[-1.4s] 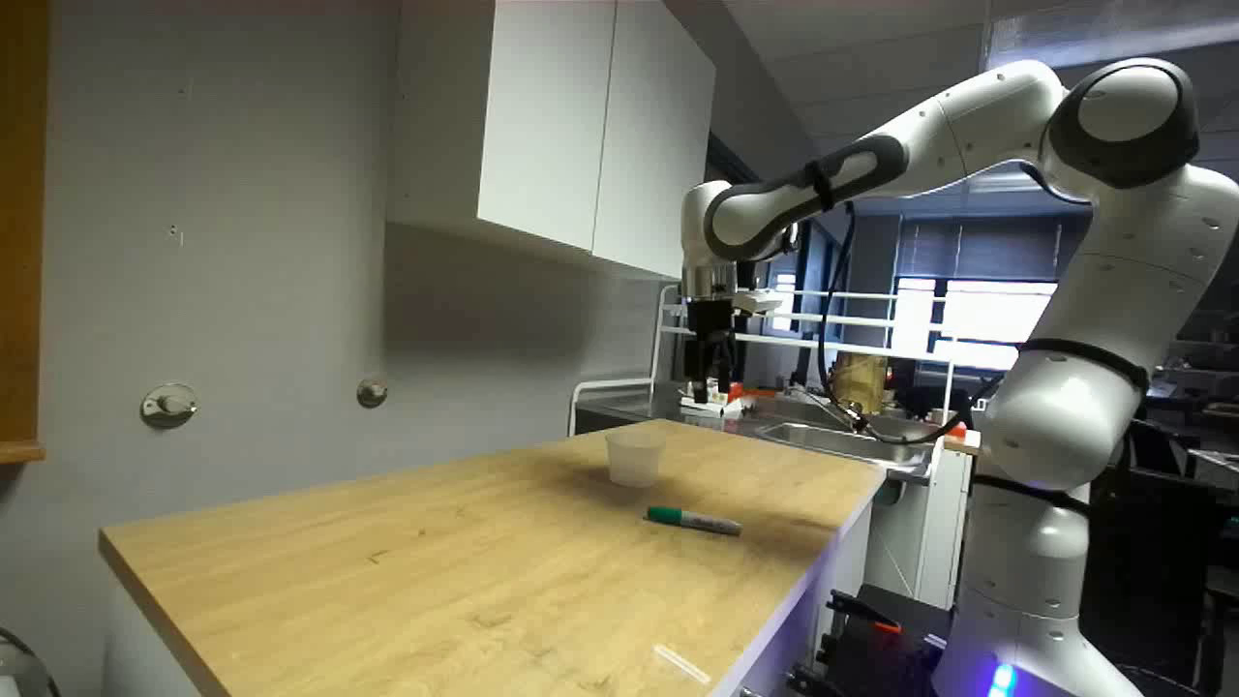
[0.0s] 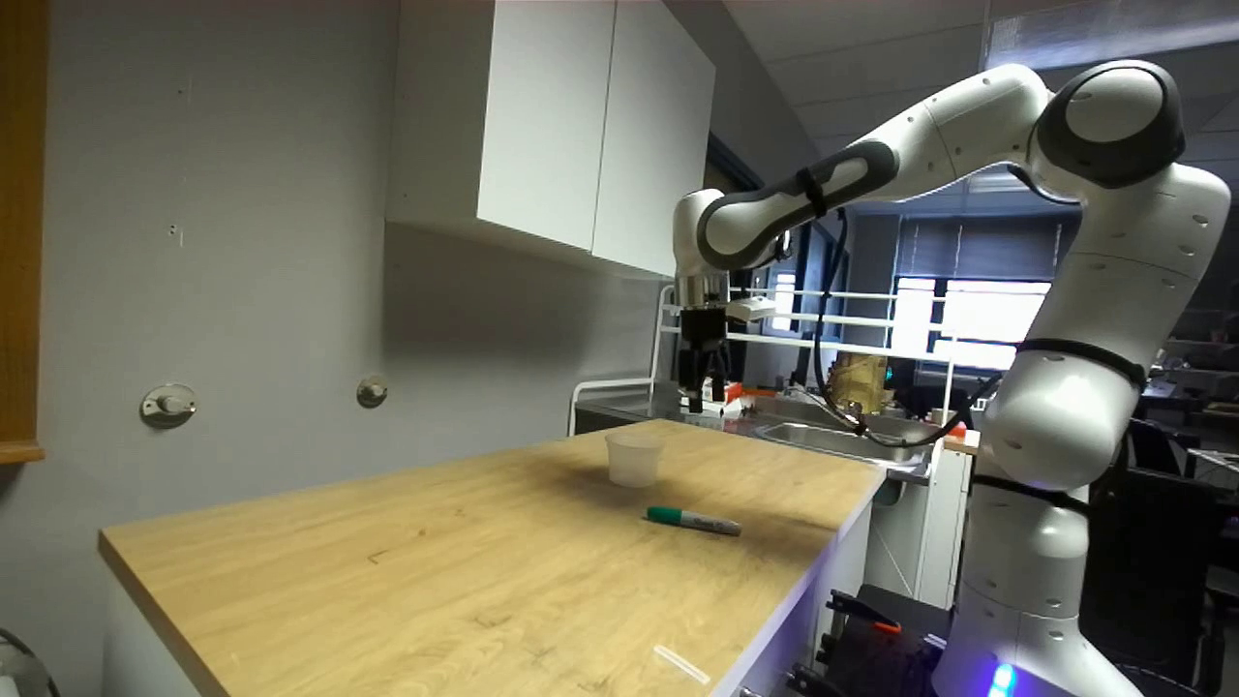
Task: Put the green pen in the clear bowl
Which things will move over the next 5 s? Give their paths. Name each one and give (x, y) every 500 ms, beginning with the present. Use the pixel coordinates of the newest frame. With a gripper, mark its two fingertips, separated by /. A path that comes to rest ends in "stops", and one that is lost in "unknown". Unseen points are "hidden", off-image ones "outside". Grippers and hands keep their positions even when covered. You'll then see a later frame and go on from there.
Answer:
green marker pen: (693, 521) (693, 521) (693, 521) (693, 521) (694, 520) (693, 512) (676, 484) (639, 428) (623, 380) (619, 378) (618, 411)
gripper: (719, 398)/(698, 410) (689, 431)/(671, 445) (671, 469)/(655, 487) (677, 498)/(662, 515) (680, 506)/(672, 515) (682, 509)/(678, 513) (659, 488)/(656, 493) (617, 423)/(615, 429) (611, 368)/(608, 373) (609, 367)/(606, 370) (607, 400)/(606, 402)

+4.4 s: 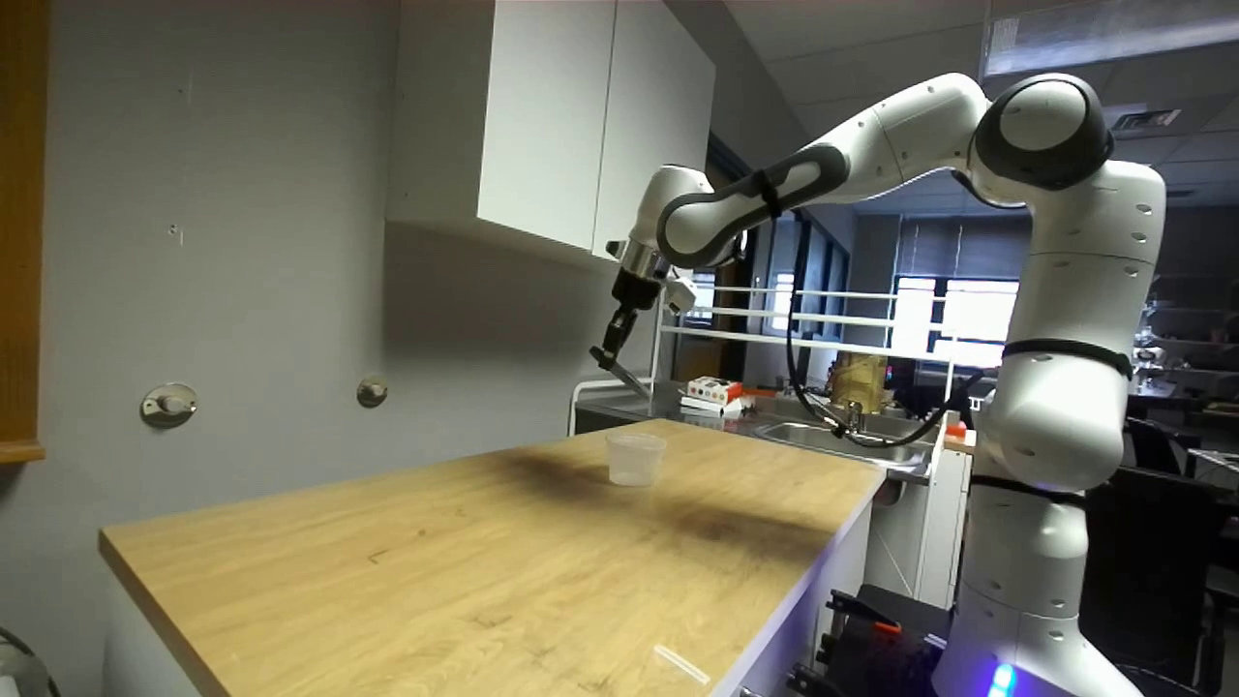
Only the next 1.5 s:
green marker pen: (619, 372) (618, 404) (624, 435) (629, 455)
gripper: (609, 362)/(607, 366) (607, 394)/(605, 396) (616, 411)/(614, 413) unknown

